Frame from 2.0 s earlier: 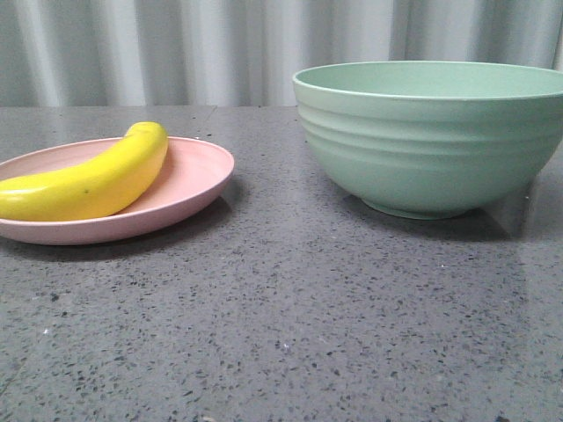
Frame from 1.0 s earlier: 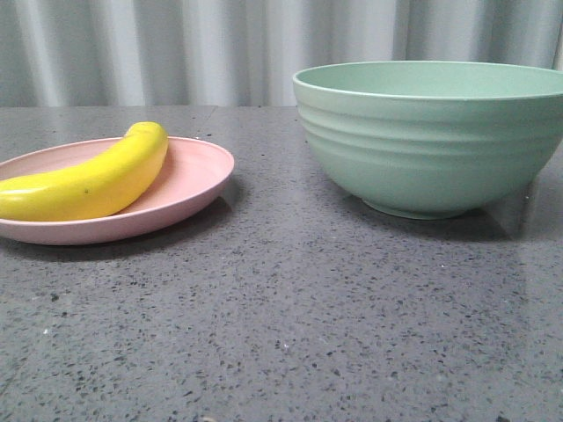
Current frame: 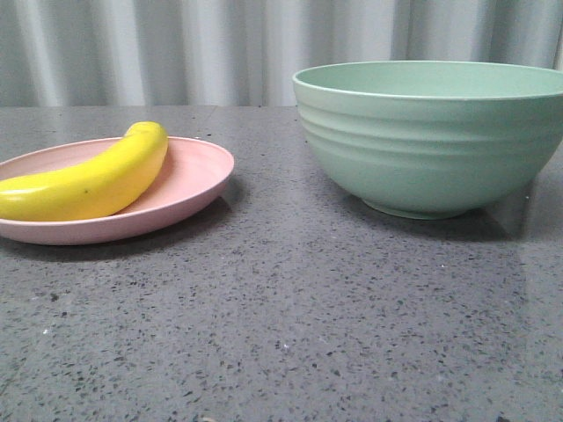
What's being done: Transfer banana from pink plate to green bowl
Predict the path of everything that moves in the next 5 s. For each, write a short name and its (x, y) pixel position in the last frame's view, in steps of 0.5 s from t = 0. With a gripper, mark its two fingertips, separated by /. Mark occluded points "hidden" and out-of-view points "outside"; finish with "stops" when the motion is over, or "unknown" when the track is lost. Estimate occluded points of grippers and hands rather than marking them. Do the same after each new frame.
yellow banana: (88, 180) (88, 180) (88, 180) (88, 180) (88, 180) (88, 180) (88, 180) (88, 180) (81, 152) (132, 56) (192, 28)
black robot gripper: outside outside outside outside outside outside (87, 142)/(59, 137) (106, 207)/(81, 180) (109, 176)/(84, 152) (183, 74)/(151, 55) (255, 44)/(216, 26)

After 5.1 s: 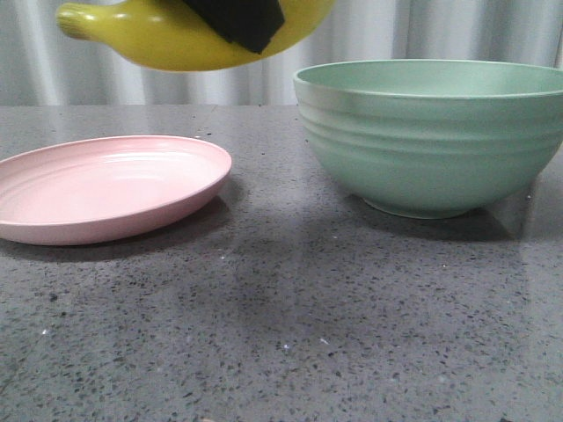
yellow banana: (204, 27) (208, 36) (297, 4) (428, 65) (412, 100) (417, 102) stops
black robot gripper: (268, 43)/(229, 25) (277, 39)/(238, 21) outside outside (487, 6)/(431, 0) outside outside outside outside outside outside

